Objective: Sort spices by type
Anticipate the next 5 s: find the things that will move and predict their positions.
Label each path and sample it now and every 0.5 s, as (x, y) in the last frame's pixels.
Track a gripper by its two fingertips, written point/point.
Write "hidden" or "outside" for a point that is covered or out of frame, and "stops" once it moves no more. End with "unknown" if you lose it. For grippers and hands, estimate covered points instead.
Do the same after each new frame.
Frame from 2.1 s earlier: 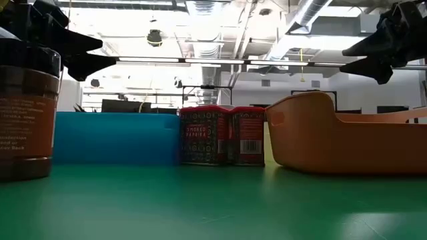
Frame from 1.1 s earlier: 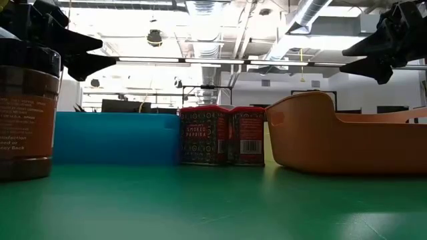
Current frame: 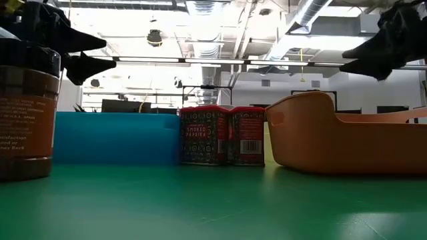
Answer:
robot's left gripper: (115, 65)/(107, 49) (120, 37)/(114, 23) (136, 42)/(130, 28) (163, 44)/(162, 36) (188, 77)/(187, 70) (218, 90)/(217, 86) (218, 107)/(216, 104) (218, 106)/(209, 102) (220, 124)/(210, 121) (217, 124)/(212, 123) (222, 109)/(219, 110)
robot's right gripper: (340, 59)/(338, 70) (337, 71)/(341, 69) (333, 36)/(336, 54) (315, 58)/(320, 77) (299, 65)/(302, 78) (299, 71)/(303, 81) (299, 83)/(303, 90) (298, 81)/(302, 89) (297, 77)/(301, 86) (297, 77)/(301, 86) (293, 81)/(299, 89)

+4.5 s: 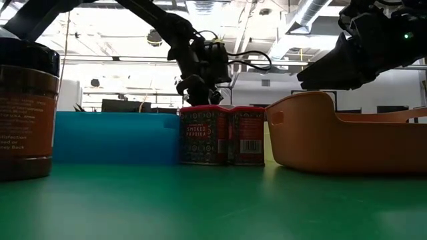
small spice jar with silver lid: hidden hidden hidden (178, 77) (165, 94) (152, 112) (139, 130) stops
robot's left gripper: (217, 124)/(212, 123) (222, 109)/(219, 110) (213, 73)/(211, 70) (179, 70)/(178, 67) (147, 89)/(148, 89) (150, 113)/(149, 113) (143, 119)/(143, 119) (153, 103)/(154, 102) (191, 92)/(191, 88) (217, 97)/(216, 93) (227, 112)/(225, 112)
robot's right gripper: (297, 77)/(301, 86) (293, 81)/(299, 89) (290, 86)/(297, 92) (291, 58)/(298, 67) (289, 54)/(295, 66) stops

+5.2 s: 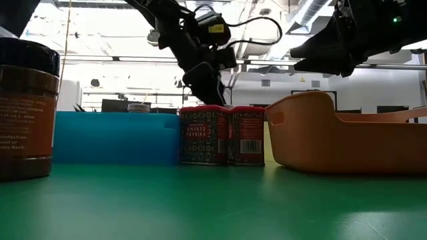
small spice jar with silver lid: (224, 132) (222, 131) (211, 103) (189, 93) (179, 120) (173, 132) stops
red smoked paprika tin: (204, 135) (204, 135) (204, 135) (204, 135) (204, 135) (204, 135) (204, 135) (204, 135) (204, 135) (204, 135) (206, 112)
robot's left gripper: (226, 116)/(223, 116) (227, 131)/(224, 132) (224, 99)/(223, 99) (186, 95)/(186, 93) (176, 122)/(178, 124) (183, 109)/(186, 110) (193, 65)/(188, 62) (208, 94)/(196, 88) (211, 119)/(196, 119) (207, 120)/(196, 120) (209, 104)/(199, 101)

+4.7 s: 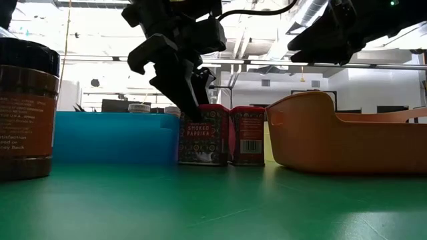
red smoked paprika tin: (204, 135) (207, 97) (213, 80) (219, 63) (222, 59) (225, 56) (224, 57) (231, 61) (265, 79) (298, 115) hidden
robot's left gripper: (208, 120)/(196, 120) (210, 86)/(201, 82) (208, 68)/(205, 63) (216, 56)/(214, 49) (221, 49)/(217, 42) (223, 47)/(219, 42) (224, 46)/(220, 41) (223, 49)/(218, 42) (208, 62)/(207, 59) (217, 59)/(222, 56) (207, 57)/(214, 57)
robot's right gripper: (287, 47)/(291, 60) (287, 46)/(290, 59) (278, 45)/(279, 59) (248, 40)/(252, 50) (233, 19)/(237, 32) (222, 30)/(227, 42) (222, 31)/(227, 41) (224, 40)/(229, 48) (259, 52)/(264, 55) (286, 90)/(297, 91) (290, 99)/(305, 100)

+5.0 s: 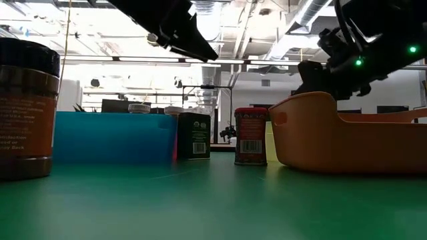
red smoked paprika tin: (251, 136) (251, 136) (251, 136) (251, 136) (251, 136) (251, 136) (251, 136) (252, 136) (252, 136) (245, 111) (256, 98)
orange plastic basket: (357, 135) (357, 135) (357, 135) (357, 135) (357, 135) (357, 135) (357, 135) (358, 135) (364, 135) stops
robot's left gripper: (207, 57)/(214, 57) (206, 52)/(213, 51) (205, 54)/(211, 54) (204, 55)/(210, 56) (195, 59)/(199, 59) (180, 61)/(182, 60) (165, 56)/(168, 56) (154, 49)/(157, 48) (147, 45)/(150, 42) (146, 45)/(149, 43) (144, 47)/(147, 45)
robot's right gripper: (290, 99)/(305, 100) (284, 99)/(301, 102) (275, 106)/(292, 107) (268, 75)/(284, 81) (239, 72)/(240, 77) (244, 99)/(236, 103) (254, 108)/(243, 112) (247, 109)/(241, 116) (255, 137)/(243, 138) (248, 135)/(239, 136) (255, 86)/(248, 87)

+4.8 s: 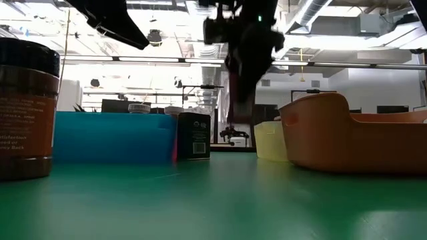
red smoked paprika tin: (242, 97) (278, 100) (314, 104) hidden hidden hidden hidden hidden hidden hidden hidden
dark green spice tin: (194, 136) (194, 136) (194, 136) (194, 136) (194, 136) (194, 136) (194, 136) (194, 136) (196, 136) (199, 136) (216, 109)
robot's left gripper: (145, 46)/(149, 43) (143, 48)/(147, 46) (142, 46)/(146, 45) (142, 46)/(145, 45) (143, 45)/(147, 44) (142, 34)/(146, 30) (134, 56)/(135, 50) (126, 60)/(126, 51) (124, 58)/(124, 47) stops
robot's right gripper: (240, 101)/(233, 103) (278, 77)/(273, 79) (313, 105)/(306, 103) (322, 125)/(313, 123) (319, 100)/(310, 102) (256, 81)/(246, 83) (206, 102)/(196, 99) (196, 109)/(183, 105) (197, 121)/(184, 118) (205, 126)/(196, 124) (223, 97)/(213, 98)

